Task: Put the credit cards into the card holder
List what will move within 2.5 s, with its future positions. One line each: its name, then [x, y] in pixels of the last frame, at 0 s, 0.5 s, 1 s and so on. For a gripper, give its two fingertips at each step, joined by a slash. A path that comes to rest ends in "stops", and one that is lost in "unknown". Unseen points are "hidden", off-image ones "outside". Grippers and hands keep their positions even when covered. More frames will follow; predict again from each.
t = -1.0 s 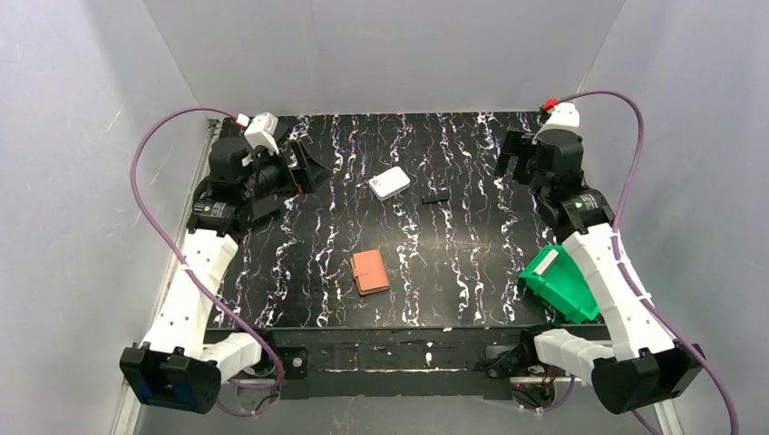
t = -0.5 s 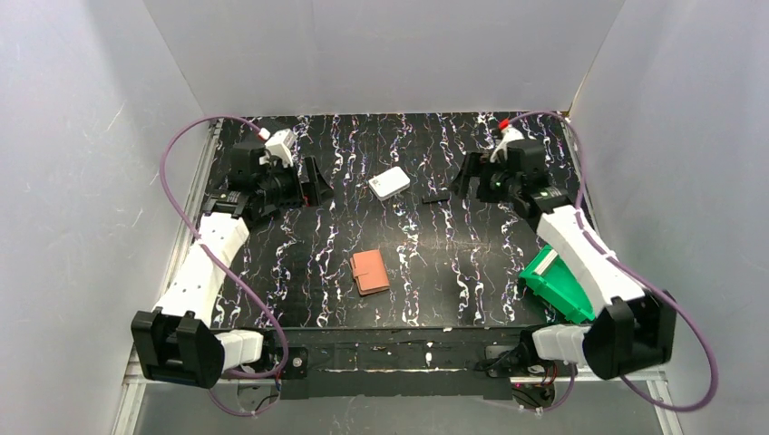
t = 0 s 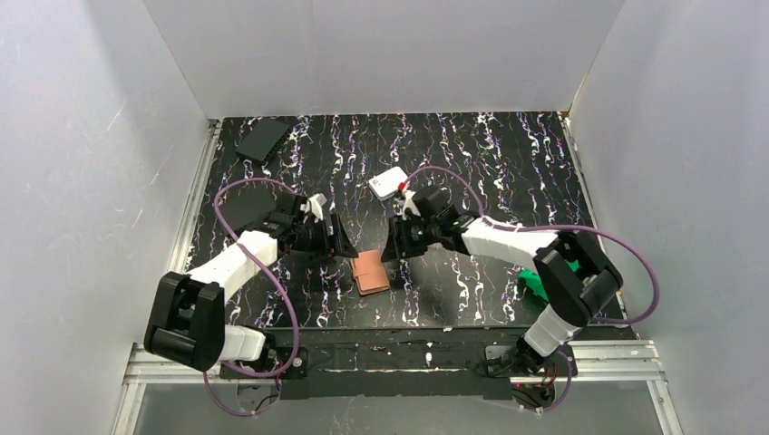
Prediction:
brown leather card holder: [370, 272] hidden [369, 267] [377, 257] stops
robot's left gripper: [337, 263]/[357, 254] [339, 269]/[358, 259] [312, 250]/[338, 235] [312, 252]/[339, 237] [339, 251]/[356, 237] [368, 254]/[382, 242]
robot's right gripper: [382, 258]/[392, 257] [361, 299]/[381, 274] [360, 286]/[375, 268] [381, 272]/[381, 272] [384, 240]/[395, 234] [387, 254]/[391, 253]

